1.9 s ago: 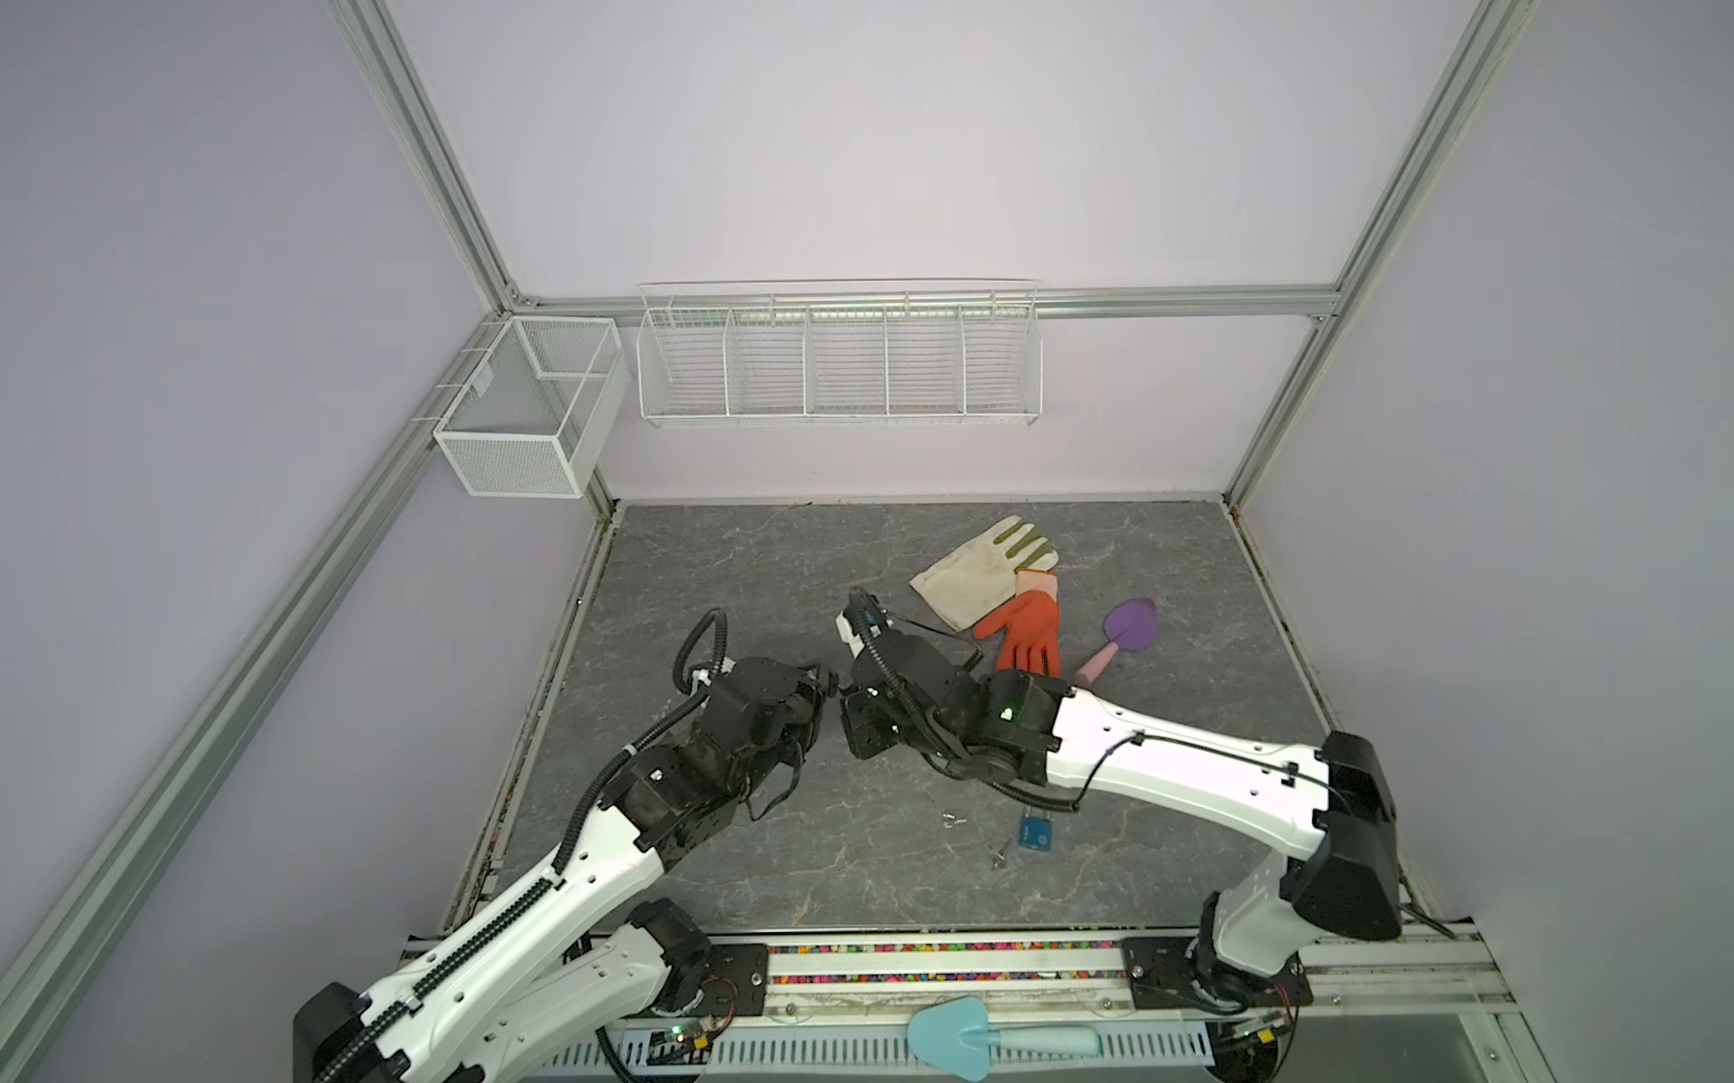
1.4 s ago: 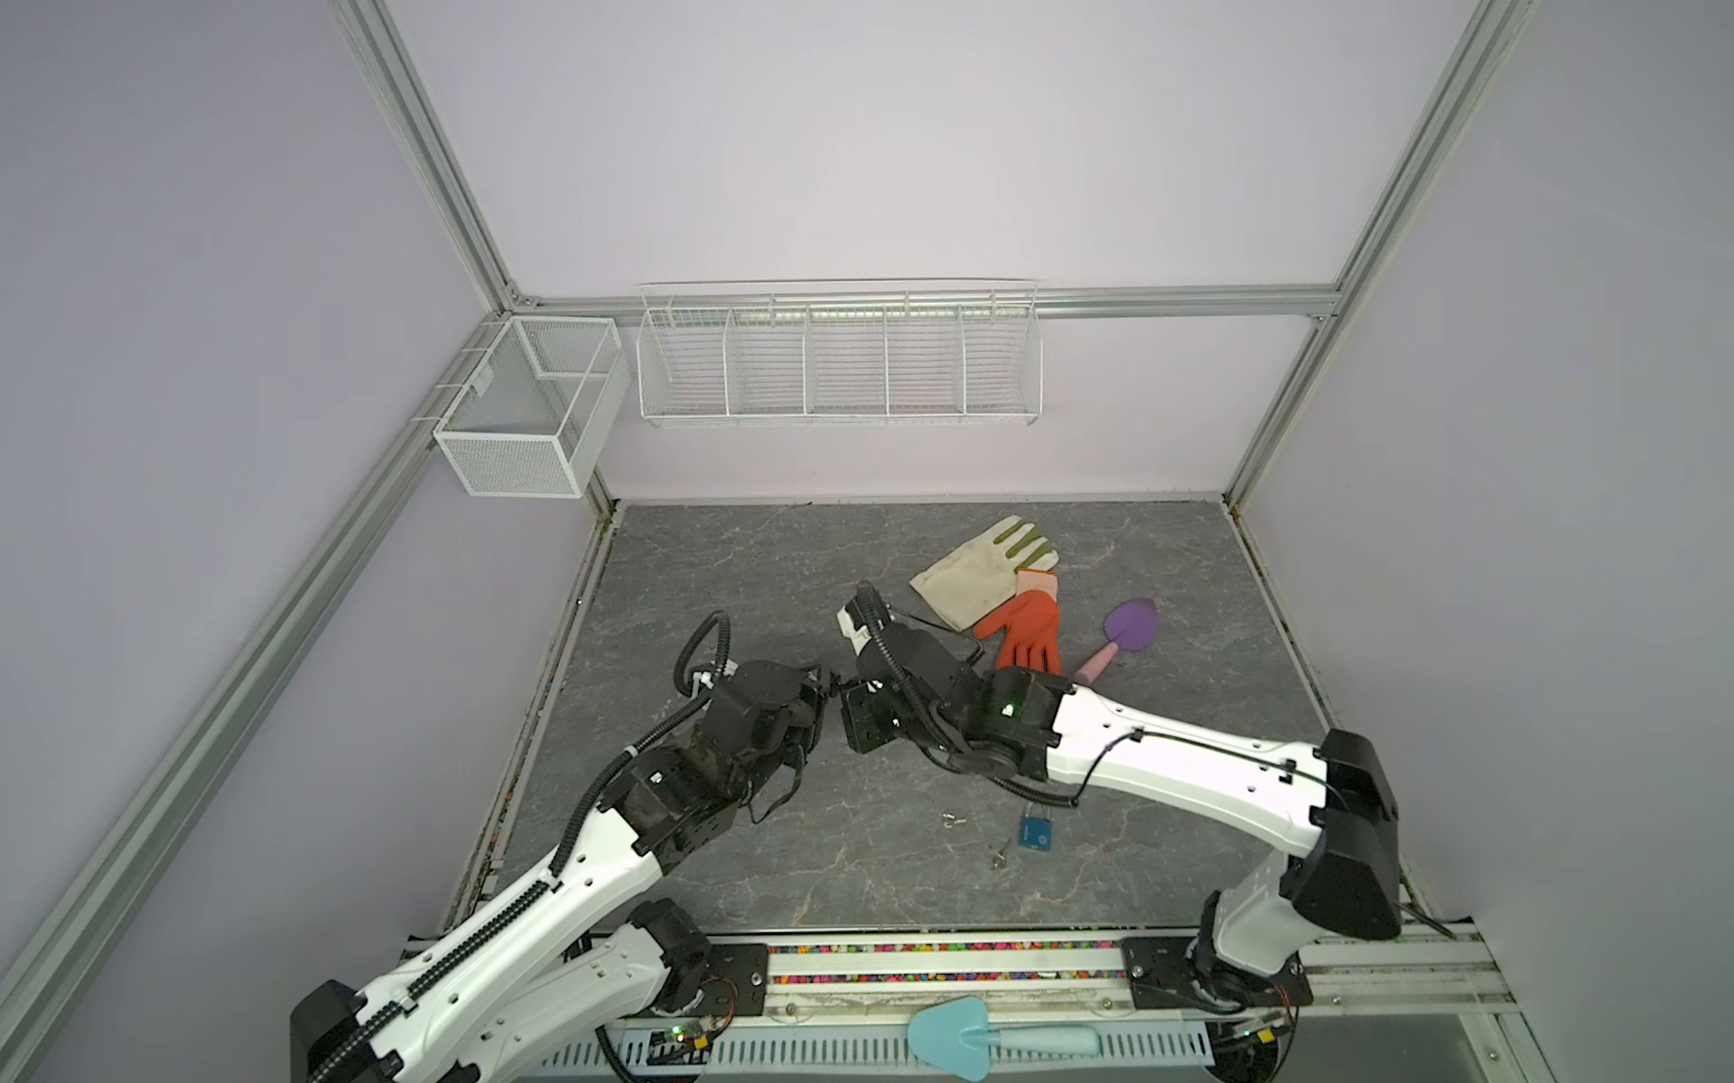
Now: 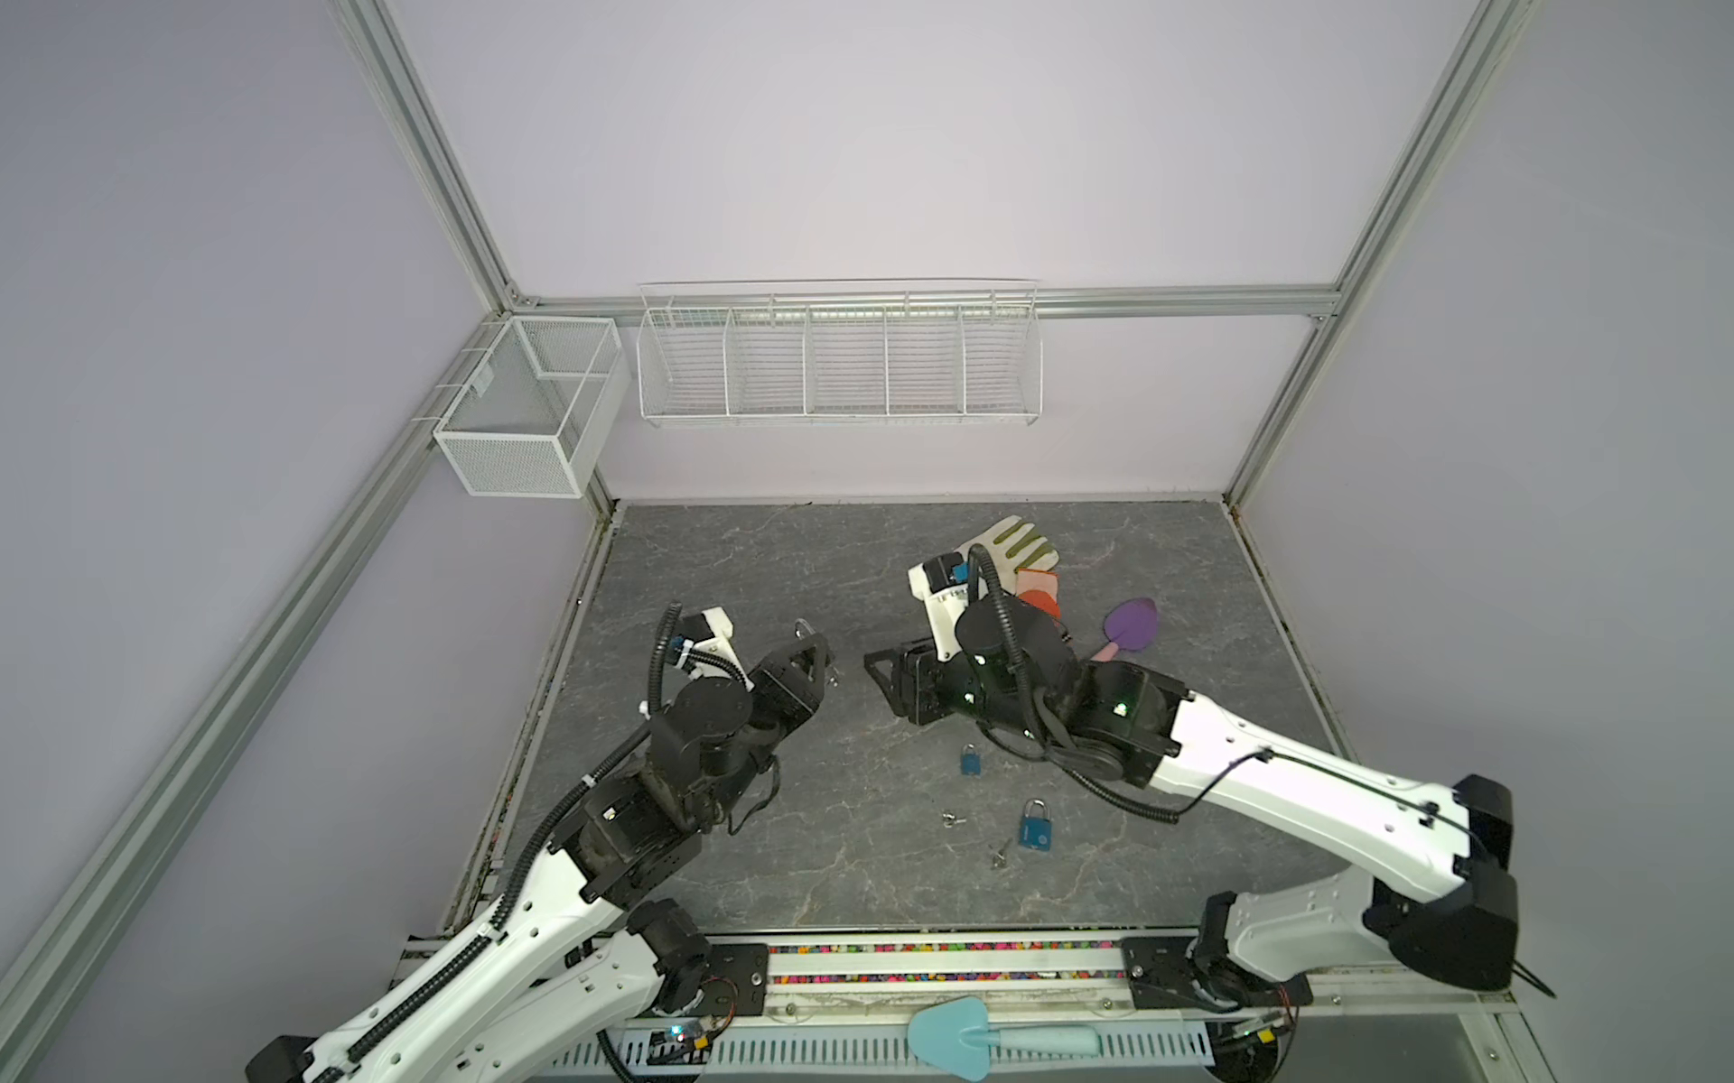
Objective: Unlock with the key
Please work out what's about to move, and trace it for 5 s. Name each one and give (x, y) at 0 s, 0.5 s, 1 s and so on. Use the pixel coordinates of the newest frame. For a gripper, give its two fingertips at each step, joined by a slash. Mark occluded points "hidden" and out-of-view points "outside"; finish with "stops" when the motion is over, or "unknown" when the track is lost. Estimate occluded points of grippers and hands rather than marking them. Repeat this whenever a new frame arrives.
dark grey padlock: (810, 647) (843, 662) hidden (870, 674) (870, 677) (872, 674) (870, 674) (872, 677) (867, 677) stops
small silver key: (829, 674) hidden hidden hidden hidden hidden hidden hidden (878, 680) stops
robot's left gripper: (807, 652)/(820, 640) (841, 662)/(860, 665) (867, 663)/(887, 673) (860, 666)/(881, 677) (852, 676)/(873, 688) (854, 674)/(875, 686) (857, 673)/(878, 685) (853, 678)/(873, 691) (848, 673)/(869, 686) stops
robot's right gripper: (865, 661)/(900, 651) (878, 660)/(943, 630) (863, 651)/(933, 622) (858, 633)/(932, 605) (872, 633)/(945, 599) (877, 631)/(947, 593) (870, 642)/(936, 600) (878, 645)/(943, 603) (893, 662)/(960, 619) (889, 663)/(956, 620) (876, 672)/(941, 624)

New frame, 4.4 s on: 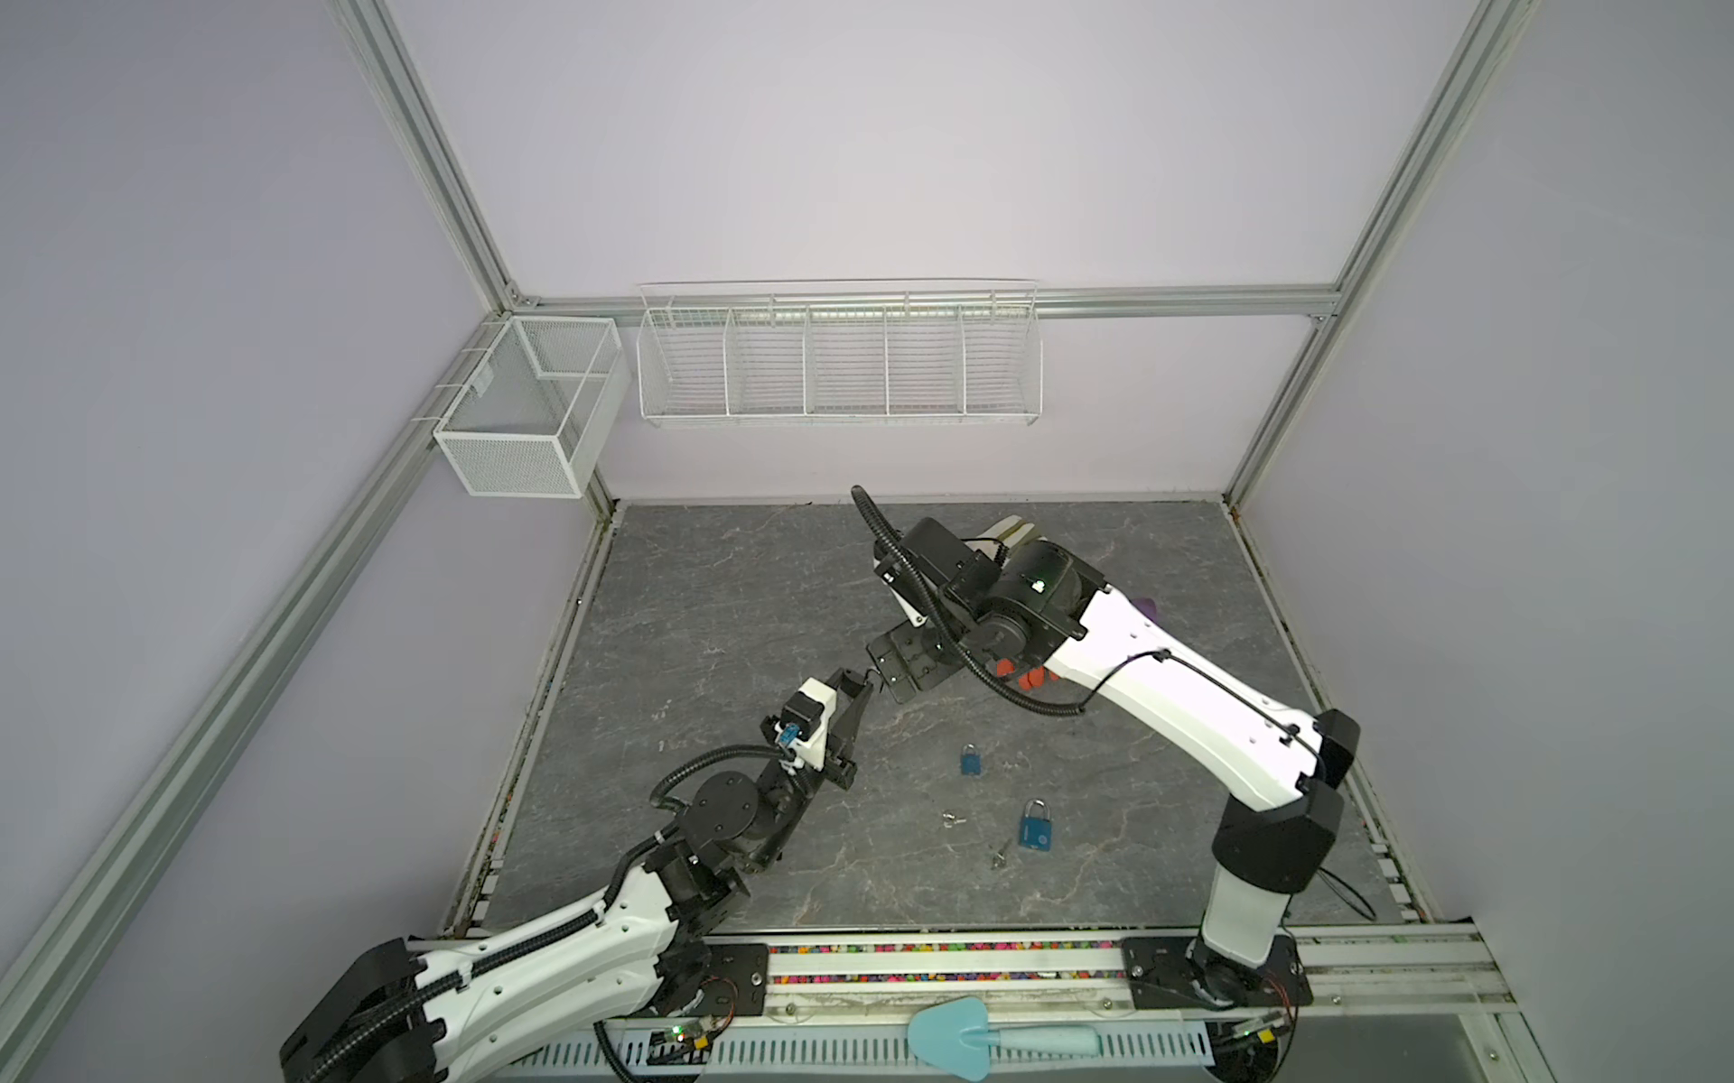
robot's left gripper: (846, 673)/(867, 685) (839, 674)/(860, 685) (838, 672)/(860, 683) (826, 672)/(848, 680) (801, 725)/(822, 726) (802, 733)/(822, 732) (791, 749)/(811, 746) (790, 747)/(810, 744) (772, 743)/(814, 736) (802, 732)/(844, 723) (831, 744)/(869, 736)
robot's right gripper: (888, 665)/(955, 622) (880, 670)/(945, 623) (874, 674)/(938, 627) (873, 677)/(935, 629) (903, 723)/(966, 691) (905, 712)/(971, 694) (923, 713)/(989, 699) (926, 716)/(992, 702) (939, 729)/(1005, 711) (951, 787)/(1015, 770) (945, 817)/(994, 814)

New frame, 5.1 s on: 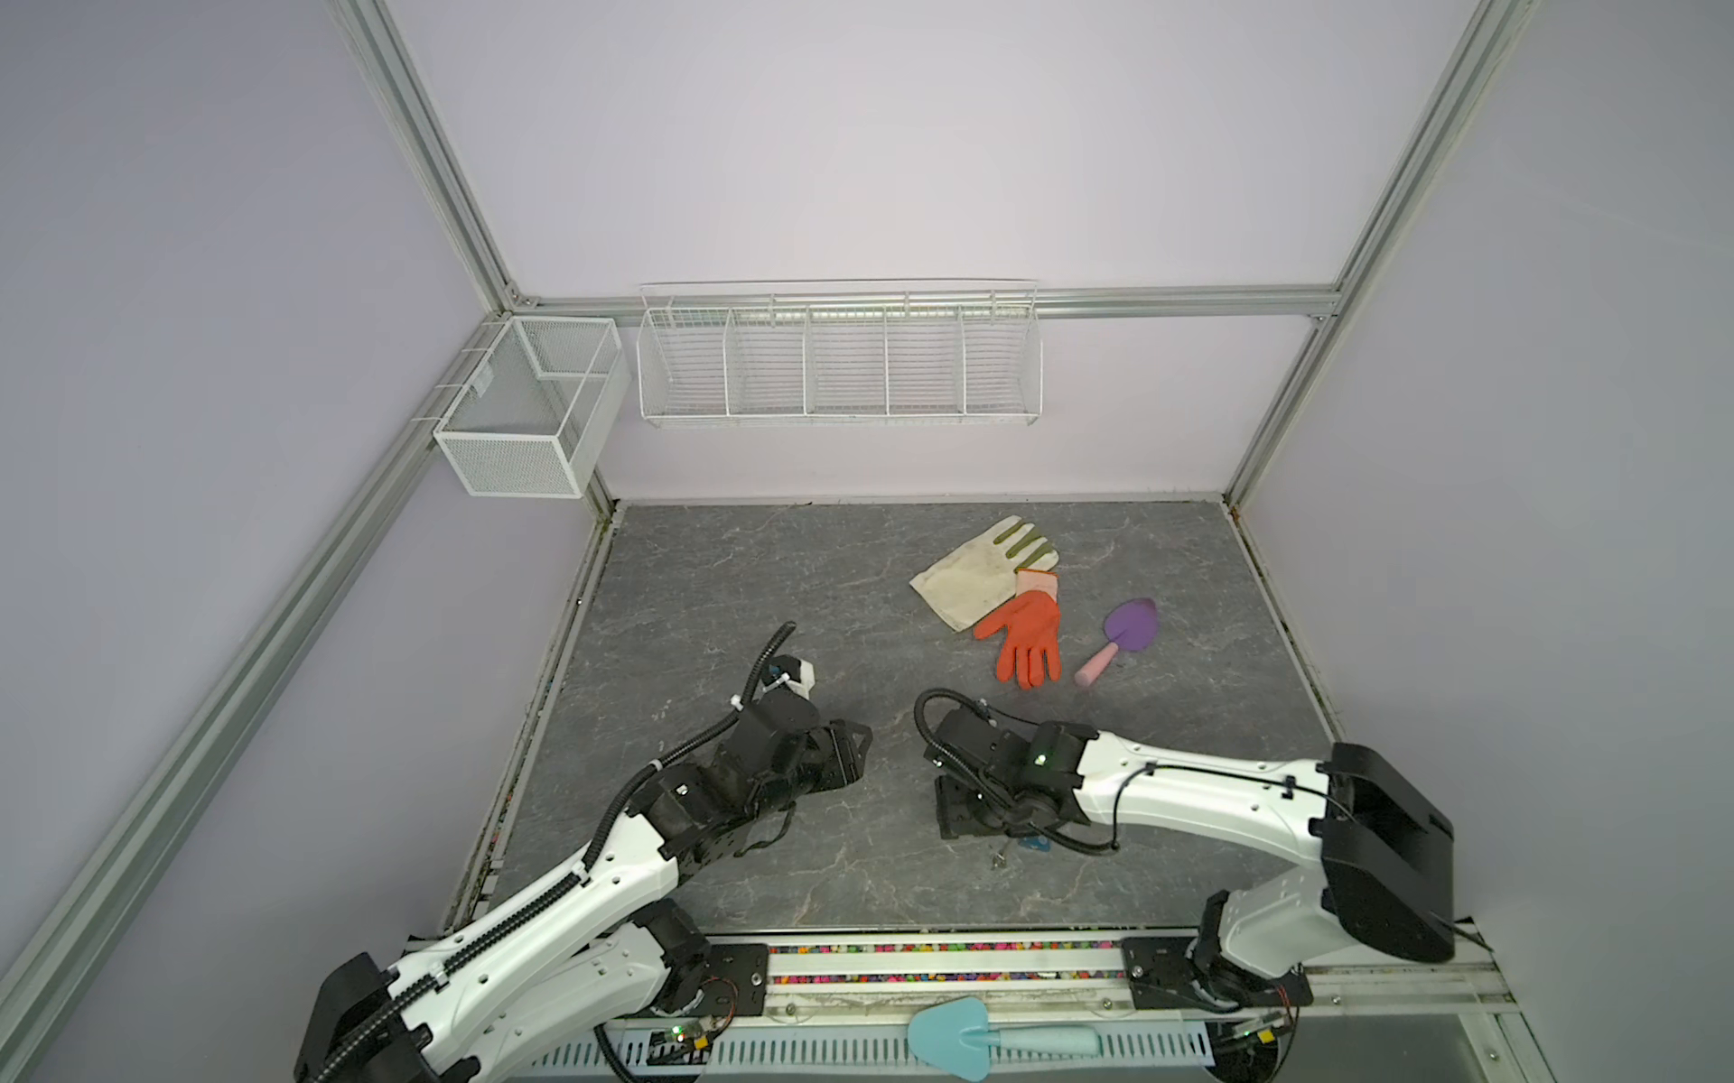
robot's left gripper: (830, 742)/(868, 734) (823, 743)/(862, 735) (821, 743)/(859, 733) (814, 744)/(852, 734) (813, 744)/(851, 733) (812, 742)/(849, 731) (811, 740)/(848, 728) (803, 725)/(835, 709) (844, 685)/(861, 660) (893, 664)/(909, 639) (875, 621)/(891, 616)
robot's right gripper: (939, 816)/(984, 813) (938, 818)/(968, 813) (934, 817)/(957, 811) (937, 820)/(952, 815) (932, 814)/(944, 810) (938, 817)/(945, 814) (942, 814)/(944, 813) (935, 758)/(938, 758) (945, 682)/(947, 682) (955, 660)/(957, 661) (966, 612)/(969, 614)

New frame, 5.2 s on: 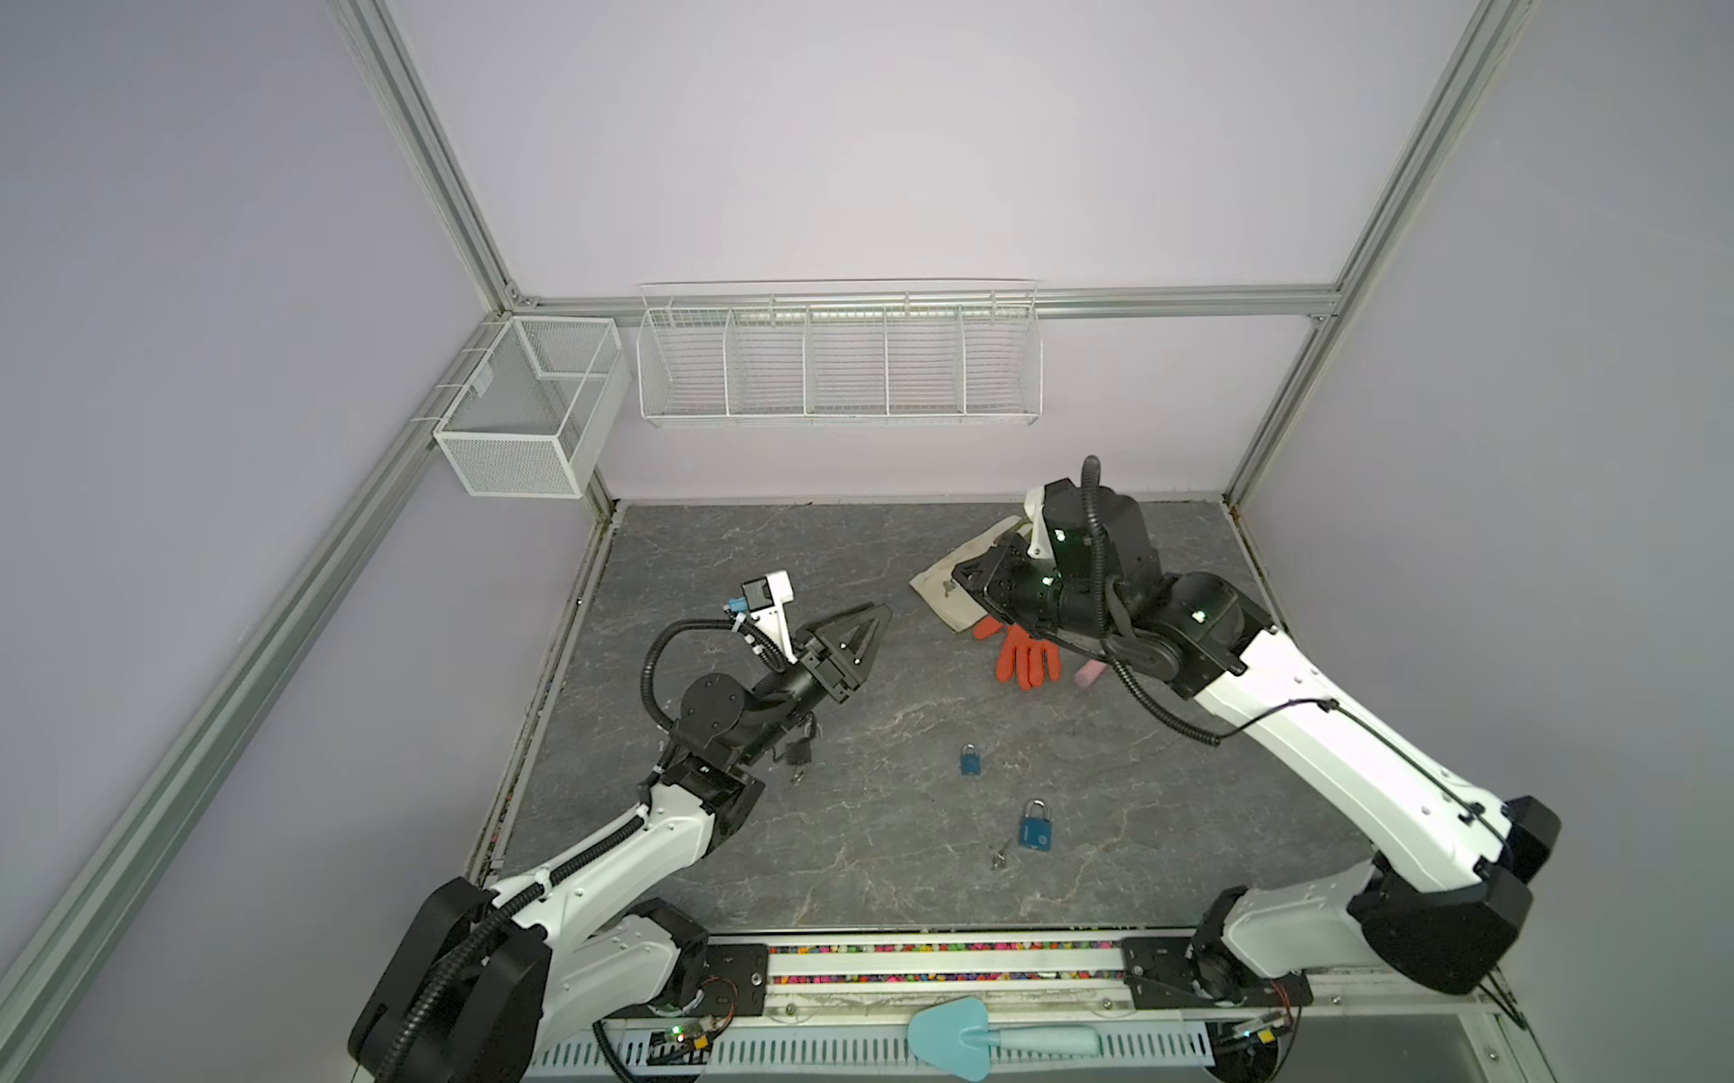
small silver key: (948, 588) (937, 593) (943, 599) (947, 601) (948, 601) (949, 601) (951, 601) (950, 608) (944, 642) (929, 668) (937, 675)
robot's left gripper: (874, 607)/(887, 611) (898, 600)/(918, 629) (943, 599)/(954, 624) (952, 611)/(956, 623) (953, 615)/(956, 624) (953, 611)/(956, 622) (954, 612)/(957, 621) (955, 618)/(956, 622) (935, 656)/(937, 659) (924, 677)/(926, 681) (934, 679)/(935, 683)
robot's right gripper: (955, 570)/(957, 572) (942, 579)/(944, 581) (942, 588)/(945, 589) (946, 585)/(949, 587) (948, 586)/(951, 588) (948, 586)/(951, 588) (951, 585)/(953, 586) (948, 585)/(957, 590) (952, 621)/(978, 611) (949, 664)/(953, 638) (941, 674)/(942, 654)

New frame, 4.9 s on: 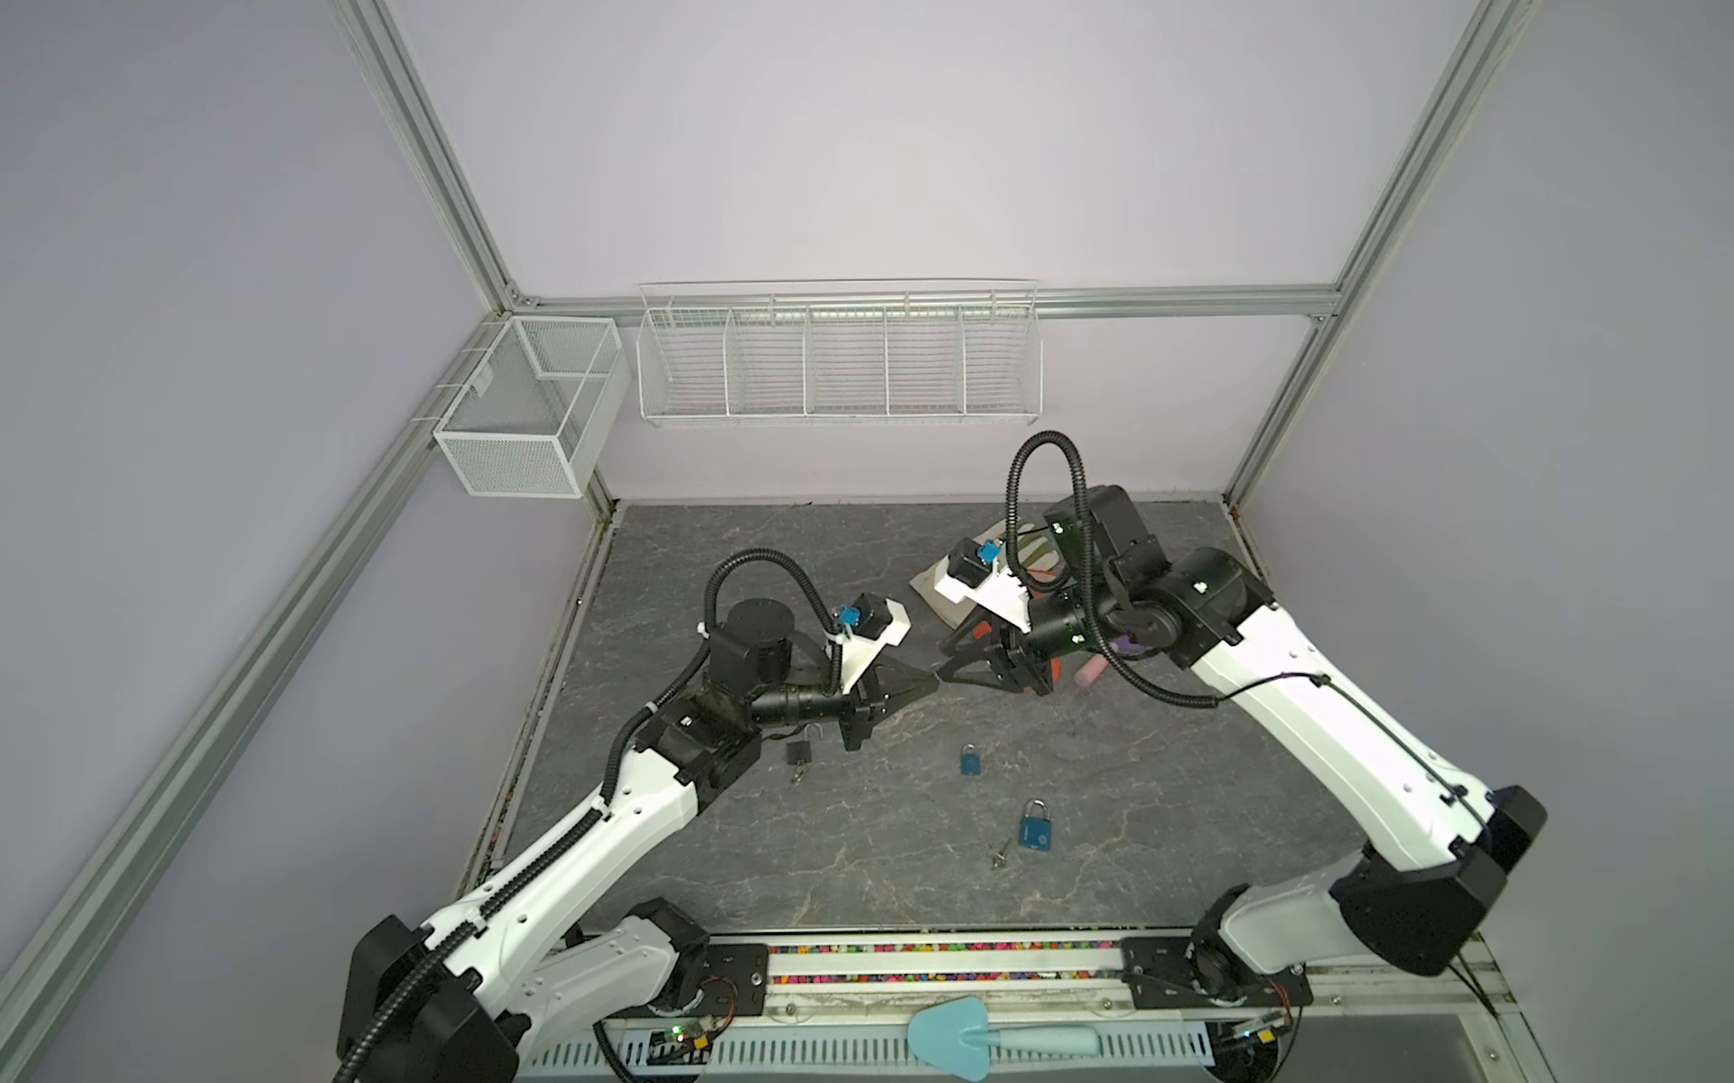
small silver key: (937, 674) (937, 677) hidden hidden hidden (942, 625) (923, 610) (909, 603) (915, 598) stops
robot's left gripper: (933, 680)/(935, 684) (935, 680)/(936, 684) (937, 680)/(938, 684) (936, 678)/(939, 684) (901, 636)/(925, 667) (875, 594)/(894, 592) (885, 597)/(895, 587) (898, 597)/(904, 588) (902, 590)/(903, 588) (892, 591)/(893, 590) (932, 590)/(935, 590)
robot's right gripper: (941, 676)/(943, 653) (938, 678)/(939, 663) (935, 677)/(935, 671) (935, 673)/(936, 670) (954, 644)/(955, 642) (953, 619)/(955, 619) (929, 606)/(931, 606) (913, 602)/(914, 603) (911, 595)/(912, 595) (912, 601)/(926, 606) (934, 616)/(941, 608)

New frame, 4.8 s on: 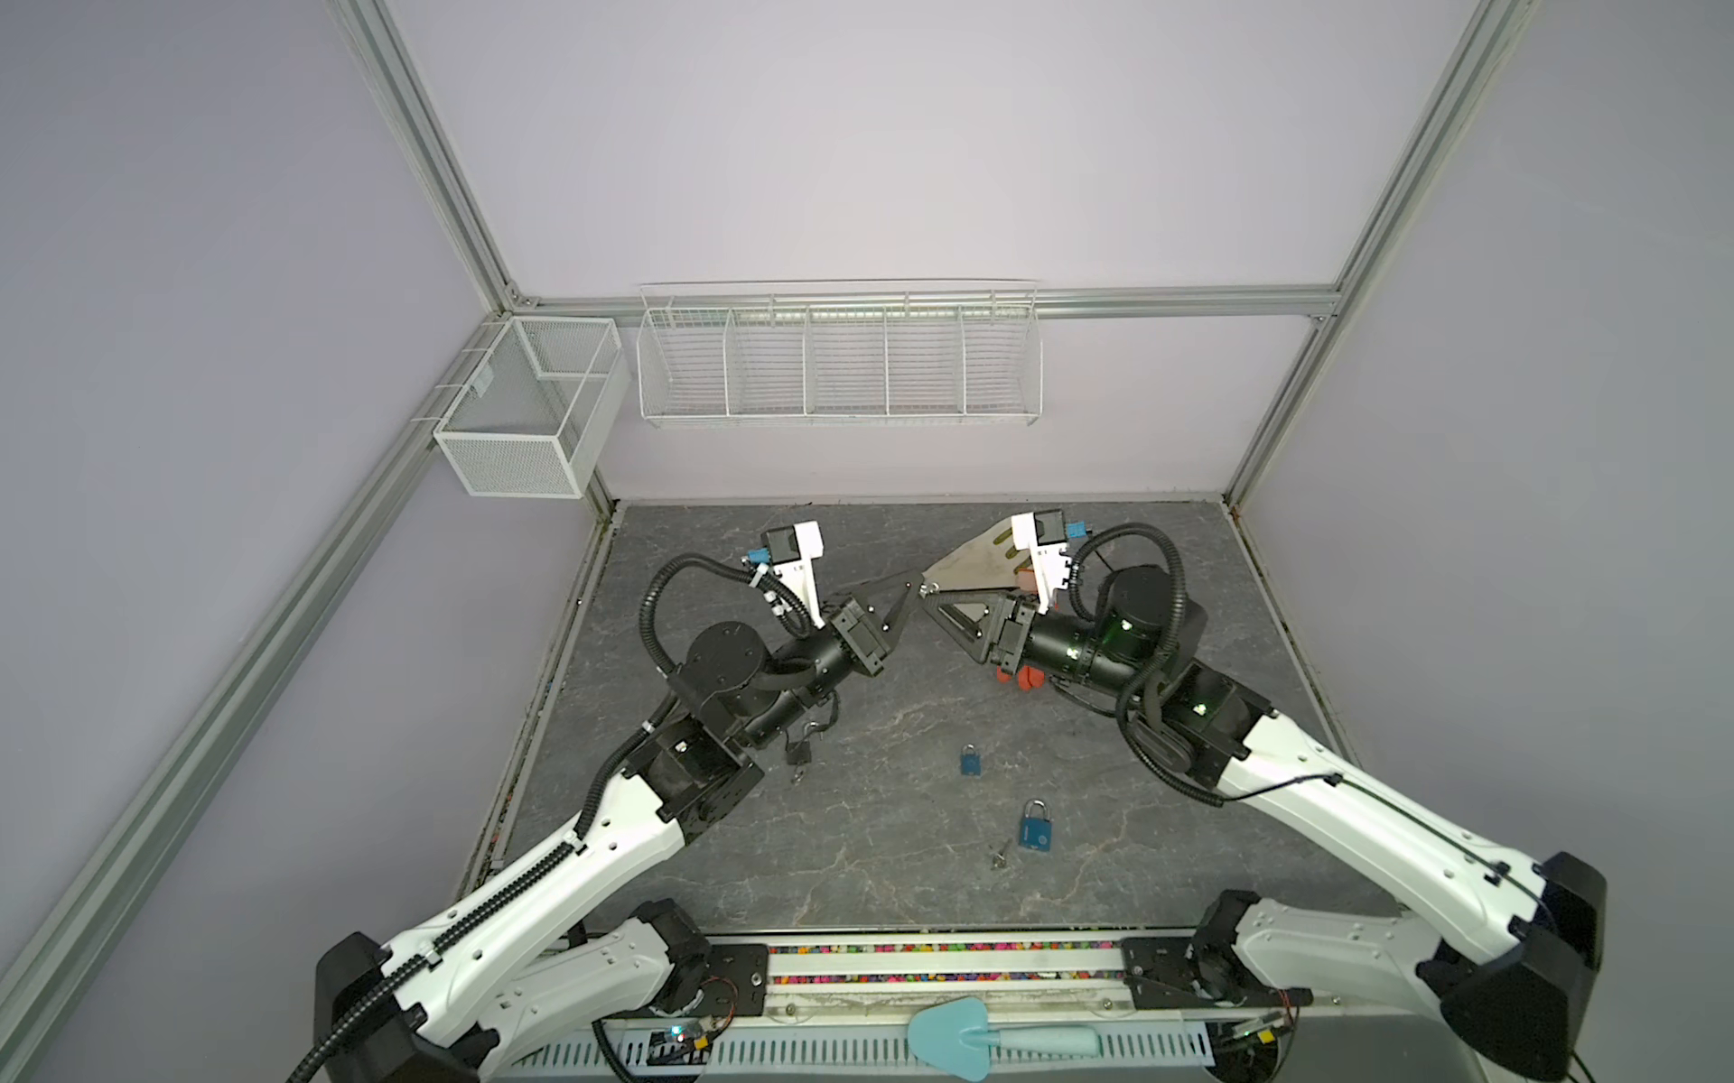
small silver key: (924, 590) (931, 599) (937, 608) (937, 615) (988, 652) (1019, 674) hidden hidden hidden hidden (1027, 758)
robot's left gripper: (917, 576)/(919, 576) (938, 595)/(940, 596) (937, 596)/(939, 596) (936, 593)/(939, 594) (914, 597)/(940, 599) (926, 702)/(965, 701) (960, 747)/(1000, 751) (963, 758)/(996, 762) (962, 759)/(988, 763) (962, 759)/(980, 762) (955, 702)/(971, 697)
robot's right gripper: (924, 602)/(937, 599) (944, 620)/(947, 614) (942, 618)/(943, 615) (941, 619)/(941, 618) (967, 623)/(967, 623) (1044, 732)/(1045, 732) (1055, 763)/(1056, 763) (1054, 764)/(1055, 764) (1053, 764)/(1055, 765) (1053, 763)/(1055, 764) (1033, 762)/(1035, 762)

